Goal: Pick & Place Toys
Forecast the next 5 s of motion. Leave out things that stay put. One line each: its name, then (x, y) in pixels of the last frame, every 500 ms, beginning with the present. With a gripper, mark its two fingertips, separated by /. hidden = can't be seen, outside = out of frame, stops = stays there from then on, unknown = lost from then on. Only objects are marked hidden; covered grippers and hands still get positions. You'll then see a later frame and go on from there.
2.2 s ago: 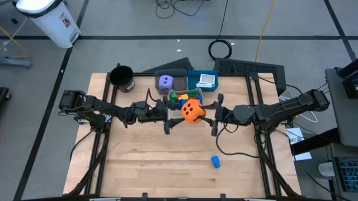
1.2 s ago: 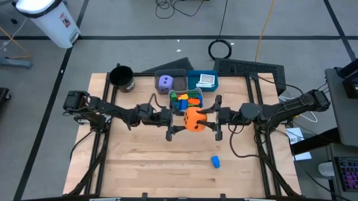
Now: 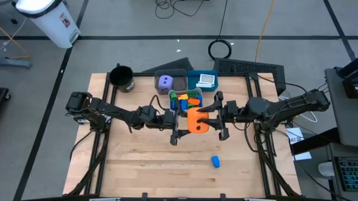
orange foam die: (198, 120) (196, 116) (197, 116) (200, 109) (201, 106) (194, 94) (187, 83) (182, 74) (181, 75) (180, 77) (179, 78)
robot's left gripper: (196, 118)/(195, 131) (197, 107)/(199, 127) (197, 109)/(198, 124) (191, 104)/(193, 115) (193, 100)/(195, 110) (186, 79)/(190, 86) (177, 64)/(181, 68) (177, 72)/(181, 75) (174, 76)/(179, 79) (172, 77)/(180, 83) (167, 77)/(175, 84)
robot's right gripper: (194, 123)/(194, 116) (194, 122)/(194, 115) (195, 123)/(195, 116) (206, 118)/(206, 111) (195, 121)/(195, 113) stops

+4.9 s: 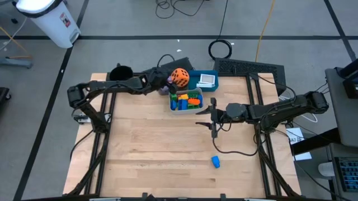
blue toy block: (215, 162) (215, 162) (215, 162) (215, 162) (215, 162) (214, 162) (212, 167) (212, 167) (202, 165) (197, 164) (194, 164)
robot's left gripper: (169, 73)/(178, 80) (162, 82)/(171, 88) (154, 80)/(163, 86) (158, 81)/(168, 87) (168, 97)/(177, 106) (175, 105)/(183, 115) (175, 105)/(183, 115) (175, 105)/(183, 115) (175, 105)/(183, 115) (174, 106)/(183, 116) (189, 147)/(190, 159)
robot's right gripper: (196, 122)/(196, 114) (196, 121)/(196, 114) (195, 121)/(195, 113) (197, 125)/(197, 117) (211, 159)/(207, 147) (216, 167)/(212, 155) (216, 170)/(211, 158) (215, 173)/(208, 162) (213, 169)/(211, 166) (209, 168)/(208, 165) (207, 164)/(205, 160)

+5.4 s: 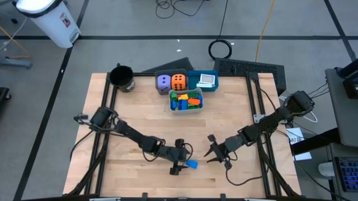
blue toy block: (191, 164) (193, 164) (194, 165) (194, 165) (193, 165) (193, 159) (194, 158) (194, 147) (191, 124) (190, 106) (188, 103)
robot's left gripper: (190, 155)/(188, 168) (190, 157)/(188, 166) (190, 159)/(189, 161) (191, 154)/(191, 157) (189, 154)/(189, 160) (190, 154)/(191, 158) (190, 154)/(191, 158) (191, 147)/(191, 152) (174, 121)/(174, 127) (170, 115)/(171, 121) (169, 109)/(170, 114)
robot's right gripper: (207, 162)/(204, 157) (207, 162)/(204, 158) (206, 160)/(204, 156) (199, 169)/(194, 158) (195, 171)/(191, 158) (193, 163)/(191, 151) (194, 163)/(191, 152) (195, 161)/(192, 150) (189, 121)/(190, 109) (187, 107)/(191, 98) (190, 104)/(194, 92)

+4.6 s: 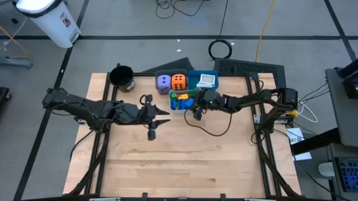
robot's left gripper: (170, 114)/(171, 119) (166, 107)/(167, 112) (132, 93)/(132, 99) (144, 107)/(145, 111) (142, 108)/(143, 112) stops
robot's right gripper: (187, 107)/(191, 97) (193, 102)/(197, 90) (232, 94)/(237, 79) (238, 104)/(241, 92) (225, 109)/(229, 97) (222, 110)/(227, 99) stops

